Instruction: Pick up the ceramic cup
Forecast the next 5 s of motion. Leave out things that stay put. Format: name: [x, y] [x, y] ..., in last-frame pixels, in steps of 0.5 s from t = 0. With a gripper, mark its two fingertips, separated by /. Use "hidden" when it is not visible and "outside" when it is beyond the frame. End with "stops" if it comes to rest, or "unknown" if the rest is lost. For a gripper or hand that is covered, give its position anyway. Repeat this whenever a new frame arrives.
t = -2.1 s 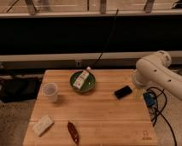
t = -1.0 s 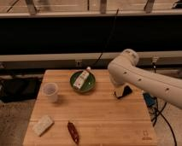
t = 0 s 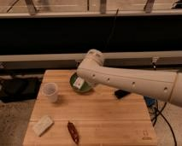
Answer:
robot's right gripper: [97, 94]/[86, 76] [89, 94]/[76, 78] [81, 96]/[67, 82] [77, 99]/[62, 86] [75, 101]/[59, 90] [73, 103]/[56, 92] [71, 103]/[53, 94] [69, 103]/[51, 94] [68, 103]/[50, 95] [66, 103]/[49, 96] [61, 100]/[52, 97]

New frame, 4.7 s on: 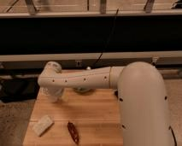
translucent white cup: [51, 93] [50, 97] [47, 95] [51, 95] [52, 97] [52, 97] [52, 96] [53, 96] [54, 95] stops
robot's right gripper: [64, 102]/[50, 96] [61, 101]/[52, 97] [62, 100]/[51, 96] [58, 100]/[48, 97] [57, 97]/[55, 96] [57, 97]/[56, 96] [57, 96]/[56, 96] [58, 96]/[56, 95] [58, 95]/[57, 95] [59, 95]/[58, 94] [60, 94]/[58, 94]

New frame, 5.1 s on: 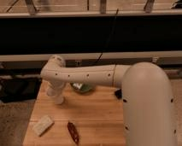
translucent white cup: [55, 95] [55, 95] [55, 95] [55, 95] [56, 94] [56, 94] [55, 93] [55, 90] [55, 87] [56, 85] [57, 84]
robot's right gripper: [60, 94]/[58, 94] [60, 94]/[58, 94] [60, 94]/[59, 94] [61, 94]/[59, 94] [61, 94]/[59, 93] [61, 94]/[60, 93] [60, 92]/[59, 91] [59, 88]/[58, 88] [60, 86]/[59, 86] [62, 84]/[60, 84] [63, 83]/[62, 82]

